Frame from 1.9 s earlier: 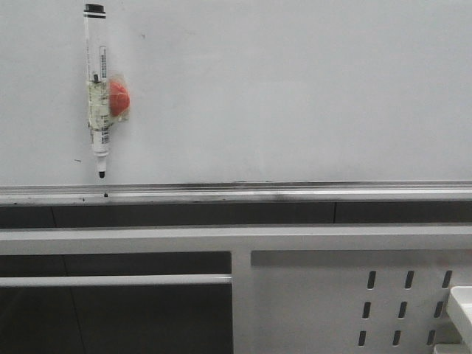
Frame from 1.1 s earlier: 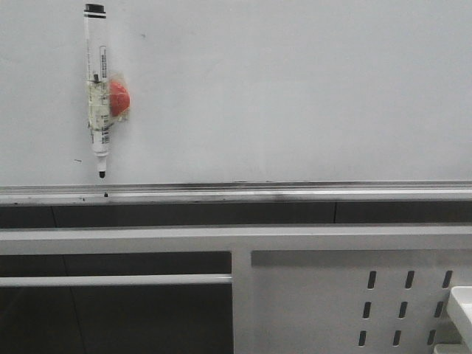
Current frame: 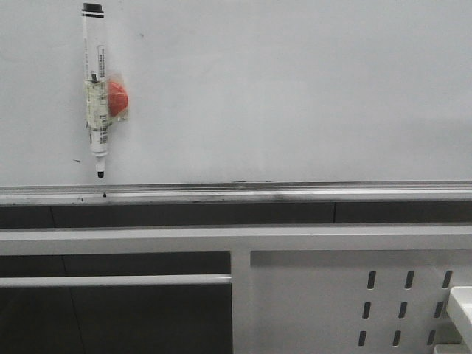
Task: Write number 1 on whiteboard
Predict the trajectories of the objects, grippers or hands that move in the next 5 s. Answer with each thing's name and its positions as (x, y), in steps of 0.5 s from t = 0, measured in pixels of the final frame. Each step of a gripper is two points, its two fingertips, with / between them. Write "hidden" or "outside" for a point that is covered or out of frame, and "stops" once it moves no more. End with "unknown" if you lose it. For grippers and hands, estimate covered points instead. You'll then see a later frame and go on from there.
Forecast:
white marker with taped red magnet: (100, 91) (100, 91) (100, 91) (100, 91) (100, 91) (103, 92) (154, 101) (217, 94) (222, 99) (221, 96) (225, 83)
left gripper: outside outside outside (102, 149)/(86, 144) (123, 151)/(105, 146) (129, 158)/(119, 153) (168, 178)/(157, 169) (195, 175)/(180, 150) (179, 171)/(165, 138) (180, 165)/(166, 132) (183, 159)/(167, 121)
right gripper: outside outside outside outside outside outside outside outside (286, 44)/(278, 27) (220, 81)/(230, 73) (221, 71)/(232, 70)

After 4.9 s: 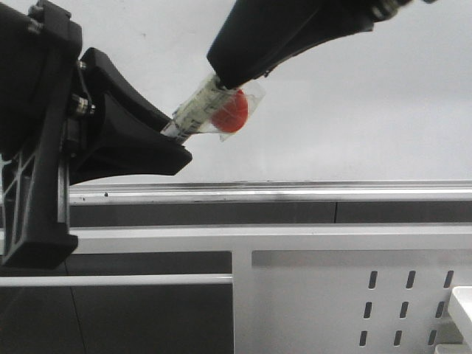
white marker with taped red magnet: (223, 86) (236, 72) (352, 19) hidden hidden (405, 55) (385, 102) (357, 64) (279, 29) (221, 9) (218, 8)
left gripper: (186, 161)/(171, 125) (169, 152)/(147, 98) (70, 78)/(47, 25) outside outside outside outside outside outside (189, 99)/(173, 59) (199, 91)/(174, 50)
right gripper: (219, 74)/(230, 72) (233, 54)/(245, 55) outside outside outside (414, 45)/(422, 42) (384, 96)/(393, 92) (361, 48)/(371, 47) outside outside outside

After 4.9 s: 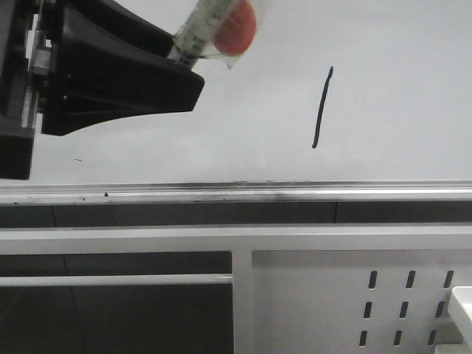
white marker with taped red magnet: (218, 7) (219, 9) (180, 16) (109, 39) (96, 80) (112, 101) stops
left gripper: (199, 91)/(174, 50) (198, 84)/(177, 50) (172, 90)/(157, 71) (122, 106)/(110, 98) (117, 137)/(106, 132) (136, 152)/(124, 148) (142, 153)/(129, 149) (141, 153)/(127, 149) (137, 156)/(123, 152) (117, 169)/(96, 163) (75, 175)/(52, 169)

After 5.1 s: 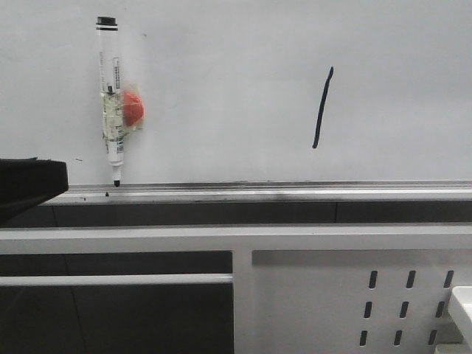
left gripper: (66, 176)/(43, 170) (68, 198)/(43, 191) (94, 162)/(68, 156) (117, 66)/(92, 54) outside outside outside outside outside outside outside

